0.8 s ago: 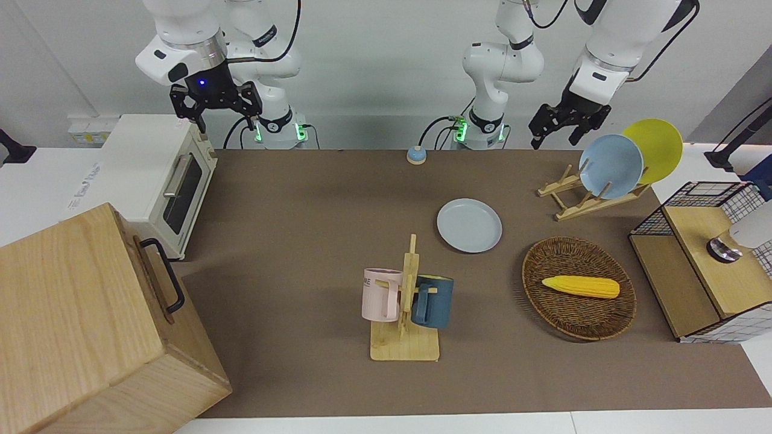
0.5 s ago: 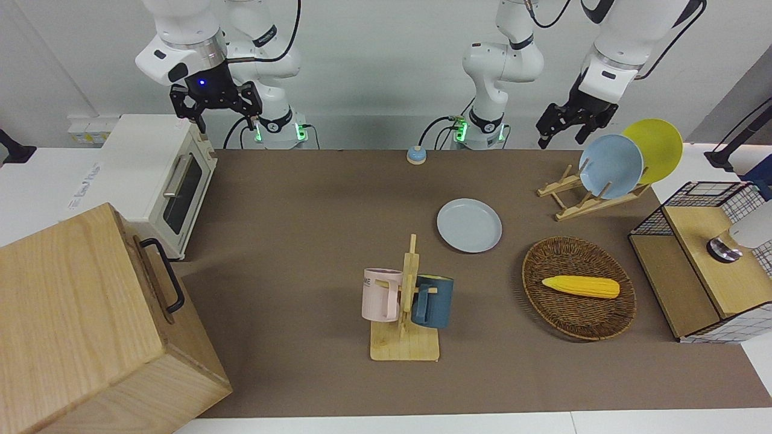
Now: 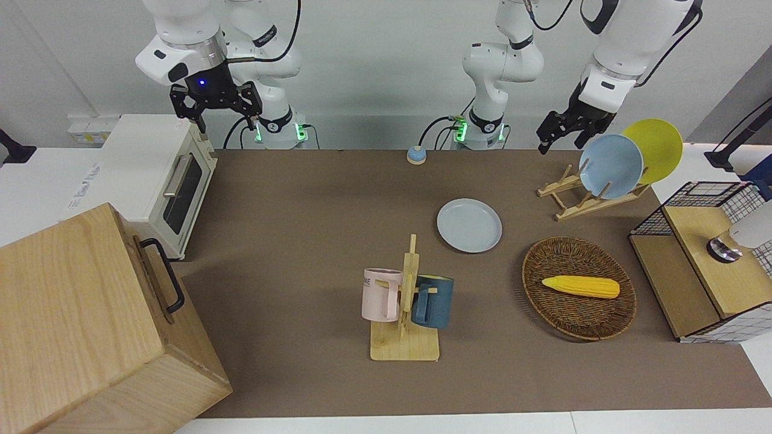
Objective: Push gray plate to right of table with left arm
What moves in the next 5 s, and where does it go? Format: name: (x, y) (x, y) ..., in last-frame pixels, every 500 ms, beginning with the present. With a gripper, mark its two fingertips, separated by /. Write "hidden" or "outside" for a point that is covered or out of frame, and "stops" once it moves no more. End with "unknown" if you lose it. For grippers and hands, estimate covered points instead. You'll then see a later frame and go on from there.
gray plate: (469, 225) (469, 225) (469, 225) (469, 225) (469, 225) (469, 225) (469, 225) (468, 225) (463, 225) (447, 224) (419, 224)
right gripper: (542, 153)/(578, 148) (535, 177)/(568, 172) (530, 186)/(561, 181) (524, 195)/(554, 189) (517, 204)/(546, 198) (502, 216)/(529, 210) (494, 220)/(518, 214) (482, 222)/(495, 219) (483, 222)/(488, 220) (471, 220)/(476, 218) (443, 219)/(447, 218)

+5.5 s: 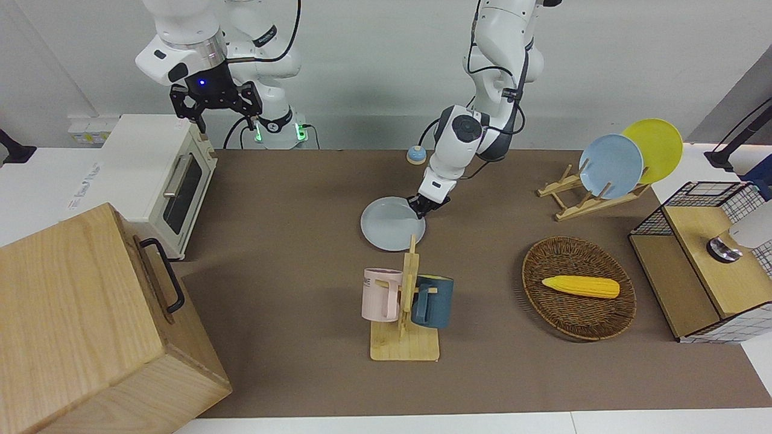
gray plate: (393, 223) (374, 221) (355, 219) (344, 218) stops
right gripper: (417, 218)/(421, 217) (399, 216)/(403, 215) (381, 215)/(385, 213) (368, 214)/(373, 212) (357, 215)/(370, 213) (386, 207)/(408, 205) (414, 200)/(445, 196) (456, 193)/(492, 189) (495, 181)/(533, 177) (520, 166)/(558, 161) (532, 157)/(569, 152)

